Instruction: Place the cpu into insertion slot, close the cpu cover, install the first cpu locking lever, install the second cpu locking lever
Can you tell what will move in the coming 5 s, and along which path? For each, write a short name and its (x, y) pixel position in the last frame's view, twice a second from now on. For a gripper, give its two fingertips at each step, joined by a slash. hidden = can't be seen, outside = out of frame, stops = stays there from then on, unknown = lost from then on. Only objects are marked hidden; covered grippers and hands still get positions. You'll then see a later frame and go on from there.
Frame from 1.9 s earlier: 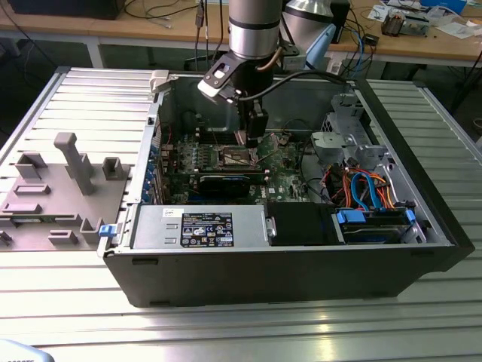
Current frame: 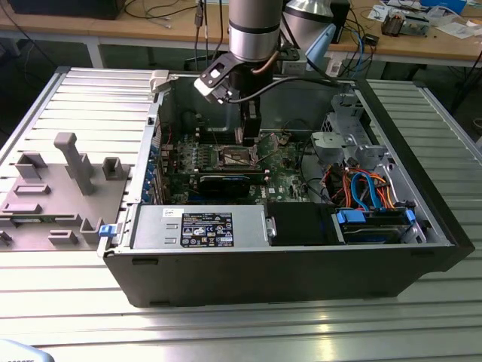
silver square CPU: (246, 136) (243, 137) (240, 138) (239, 141) (238, 143) (238, 146) (237, 149) (237, 152) stops
gripper: (248, 151)/(246, 136) (245, 152)/(243, 137) (242, 153)/(240, 138) (240, 156)/(239, 141) (240, 158)/(238, 143) (239, 160)/(238, 145) (239, 163)/(238, 149) (238, 167)/(237, 152) stops

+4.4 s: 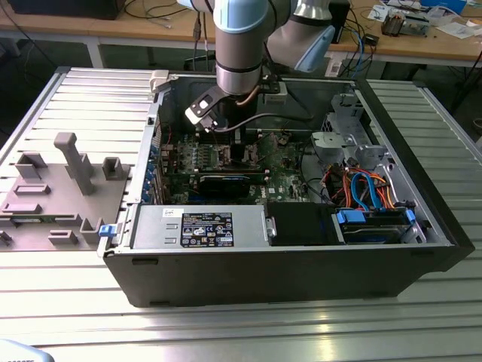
gripper: (236, 170)/(236, 155) (236, 169)/(236, 155) (235, 170)/(235, 155) (235, 170)/(235, 156) (235, 170)/(235, 156) (235, 171)/(235, 155) (236, 171)/(235, 154) (236, 169)/(236, 153) (236, 168)/(236, 152) (237, 166)/(237, 150) (239, 160)/(238, 149)

